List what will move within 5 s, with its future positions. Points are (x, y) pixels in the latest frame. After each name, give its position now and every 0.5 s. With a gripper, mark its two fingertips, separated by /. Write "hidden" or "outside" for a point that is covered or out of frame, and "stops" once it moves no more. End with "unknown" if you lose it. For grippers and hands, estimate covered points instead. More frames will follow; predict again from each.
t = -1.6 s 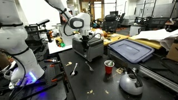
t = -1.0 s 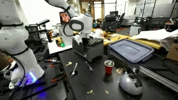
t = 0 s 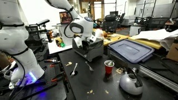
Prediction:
gripper: (86, 54)/(84, 50) (88, 54)/(84, 50) (86, 52)/(84, 50) (85, 52)/(84, 51) (85, 52)/(84, 50) (85, 52)/(84, 50) (84, 51)/(83, 49) (84, 51)/(83, 49) (84, 51)/(84, 49) (84, 51)/(84, 48) (83, 53)/(84, 48)

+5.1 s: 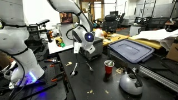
gripper: (84, 53)/(84, 48) (86, 54)/(84, 48) (89, 52)/(85, 46) (87, 51)/(82, 46) (87, 52)/(83, 47) (88, 52)/(83, 47) (89, 52)/(83, 47) (88, 53)/(83, 48) (88, 53)/(83, 49) (85, 51)/(84, 50) (84, 51)/(84, 50)

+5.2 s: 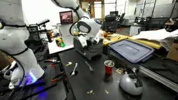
gripper: (84, 50)/(84, 50) (84, 50)/(84, 49) (84, 50)/(84, 49) (84, 50)/(84, 49) (84, 49)/(84, 48) (84, 50)/(83, 46) (86, 53)/(84, 45) (88, 51)/(85, 44) (86, 50)/(82, 45) (85, 52)/(82, 47) (86, 52)/(84, 48)

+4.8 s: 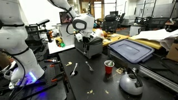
gripper: (86, 52)/(84, 48) (86, 52)/(85, 48) (87, 50)/(85, 47) (89, 50)/(87, 48) (89, 50)/(86, 48) (87, 45)/(86, 44) (84, 42)/(84, 42) (83, 43)/(83, 43) (82, 45)/(82, 45) (83, 46)/(83, 46) (84, 47)/(83, 46)

